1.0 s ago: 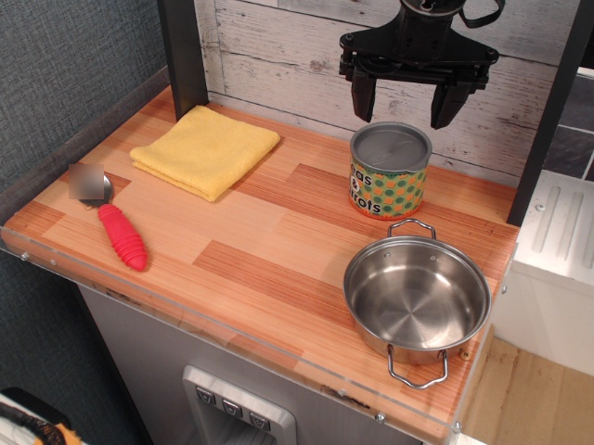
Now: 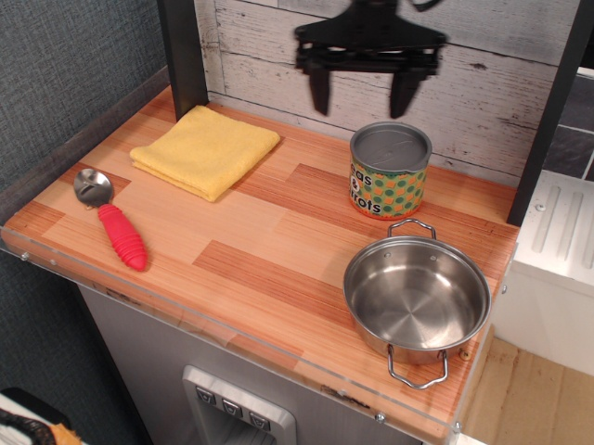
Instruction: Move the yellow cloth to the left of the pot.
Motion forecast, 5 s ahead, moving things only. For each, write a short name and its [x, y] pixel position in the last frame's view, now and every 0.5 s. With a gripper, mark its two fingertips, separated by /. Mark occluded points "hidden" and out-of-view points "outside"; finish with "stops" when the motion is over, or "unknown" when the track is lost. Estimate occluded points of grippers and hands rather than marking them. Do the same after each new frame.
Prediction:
yellow cloth: [206, 151] [206, 151] [206, 151] [206, 151] [206, 151] [208, 154] [214, 158] [239, 171] [268, 194] [270, 218] [272, 243]
black robot gripper: [323, 115]/[395, 118] [235, 106]/[306, 102] [183, 115]/[238, 109] [189, 131]/[221, 128] [196, 147]/[205, 147] [203, 160]/[212, 160] [210, 165]/[220, 165] [235, 179]/[245, 178] [265, 201]/[276, 199] [267, 226]/[278, 224] [269, 250]/[281, 249]

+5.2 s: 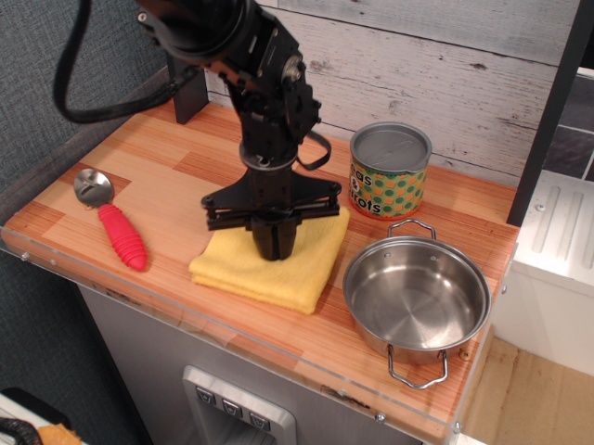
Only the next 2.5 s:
yellow cloth: [273, 253] [265, 263] [253, 279] [248, 286] stops
black robot gripper: [270, 260]/[282, 259] [262, 270]/[274, 269] [248, 287]/[261, 286] [232, 286]/[260, 283] [214, 260]/[272, 254] [194, 200]/[268, 199]

